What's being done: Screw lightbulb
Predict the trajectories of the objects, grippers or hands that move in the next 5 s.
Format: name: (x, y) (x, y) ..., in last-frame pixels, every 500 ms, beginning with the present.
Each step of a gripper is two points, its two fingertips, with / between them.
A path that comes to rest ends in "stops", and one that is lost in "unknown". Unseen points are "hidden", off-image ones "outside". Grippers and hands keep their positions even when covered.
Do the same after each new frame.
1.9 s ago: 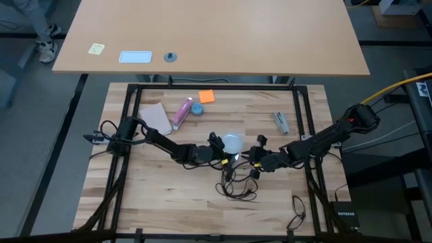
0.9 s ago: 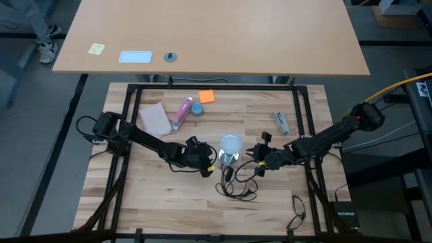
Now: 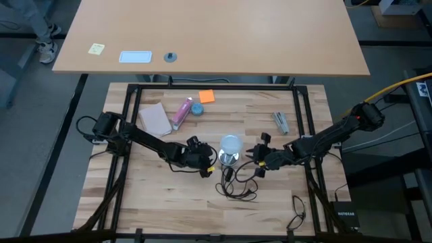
robot's left gripper: (208, 149)/(212, 158) (208, 150)/(212, 160) (184, 144)/(187, 156) (174, 136)/(179, 147) (160, 149)/(165, 159) (177, 146)/(183, 156) (200, 148)/(204, 156) (217, 144)/(219, 151) (217, 143)/(220, 150) (225, 148)/(226, 158) (228, 148)/(230, 156)
robot's right gripper: (246, 155)/(246, 152) (244, 157)/(246, 148) (241, 178)/(240, 170) (242, 174)/(241, 165) (261, 174)/(257, 165) (255, 155)/(256, 145) (245, 166)/(244, 157) (248, 158)/(250, 149) (248, 155)/(249, 147) (241, 161)/(242, 152) (238, 162)/(240, 154)

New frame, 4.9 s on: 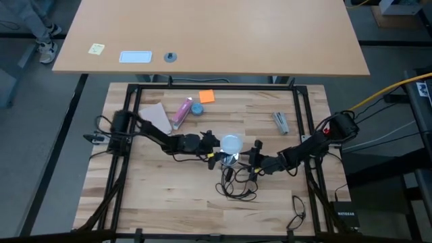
white lightbulb: (231, 144) (232, 146) (232, 142) (233, 143) (235, 143) (235, 141) (234, 138) (233, 132) stops
silver lamp base: (229, 157) (229, 157) (229, 160) (229, 161) (227, 161) (227, 159) (228, 155) (228, 147) stops
black power cord: (235, 186) (235, 186) (236, 189) (233, 189) (228, 188) (225, 188) (225, 185) (225, 179) (225, 175) stops
robot's left gripper: (227, 146)/(229, 154) (235, 148)/(236, 156) (235, 149)/(236, 154) (235, 149)/(236, 154) (235, 149)/(236, 154) (235, 146)/(236, 151) (235, 144)/(236, 149) (234, 134)/(235, 139) stops
robot's right gripper: (238, 162)/(240, 154) (238, 162)/(240, 154) (238, 157)/(240, 148) (237, 153)/(239, 145) (237, 164)/(238, 157) (230, 164)/(231, 156) (231, 161)/(232, 153) (238, 144)/(242, 136) (237, 138)/(240, 131) (235, 140)/(239, 133) (234, 140)/(239, 134)

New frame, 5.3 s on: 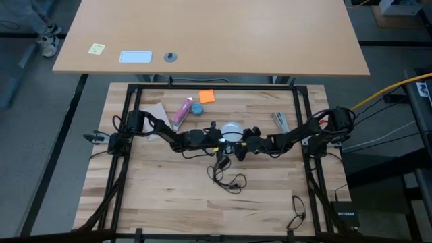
black power cord: (225, 175) (223, 176) (217, 174) (216, 173) stops

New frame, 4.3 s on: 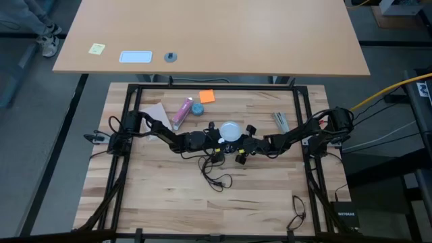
robot's right gripper: (232, 144)/(233, 141) (232, 144)/(233, 141) (233, 143)/(233, 140) (234, 144)/(235, 141) (242, 141)/(242, 138) (241, 142)/(242, 139) (237, 147)/(238, 144) (237, 151)/(238, 149) (236, 153)/(237, 150) (230, 162)/(231, 159) (243, 142)/(245, 140)

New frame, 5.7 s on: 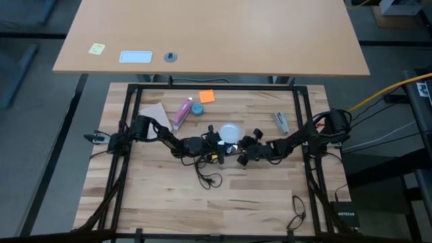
robot's right gripper: (237, 145)/(238, 143) (236, 151)/(237, 149) (230, 153)/(232, 151) (245, 141)/(246, 138) (244, 152)/(245, 150) (244, 155)/(245, 152) (243, 140)/(244, 138) (243, 141)/(244, 139) (236, 144)/(238, 142) (231, 150)/(232, 148) (223, 156)/(224, 154)

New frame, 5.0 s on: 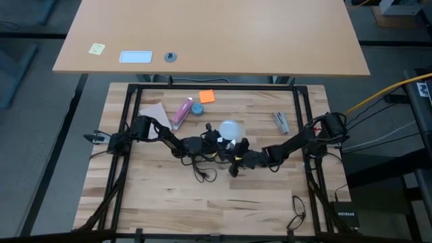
white lightbulb: (229, 130) (229, 131) (229, 136) (229, 139) (230, 139) (228, 136) (228, 142) (228, 146) (228, 148) stops
silver lamp base: (226, 144) (226, 144) (225, 149) (226, 151) (226, 153) (225, 149) (225, 154) (225, 158) (224, 159) stops
black power cord: (204, 167) (204, 167) (203, 172) (202, 174) (202, 176) (203, 172) (202, 176) (201, 179) (200, 180) (199, 181) (197, 183)
robot's left gripper: (230, 135)/(233, 140) (230, 136)/(233, 141) (231, 143)/(233, 148) (231, 142)/(233, 147) (231, 140)/(233, 145) (230, 138)/(233, 143) (232, 148)/(233, 153) (232, 148)/(234, 154) (232, 146)/(233, 151) (232, 151)/(233, 156) (232, 150)/(233, 155)
robot's right gripper: (223, 156)/(224, 154) (232, 146)/(233, 143) (237, 138)/(238, 136) (232, 146)/(233, 143) (233, 157)/(235, 154) (230, 157)/(231, 154) (235, 144)/(236, 142) (234, 153)/(235, 151) (232, 160)/(233, 158) (236, 146)/(237, 144) (231, 157)/(233, 155)

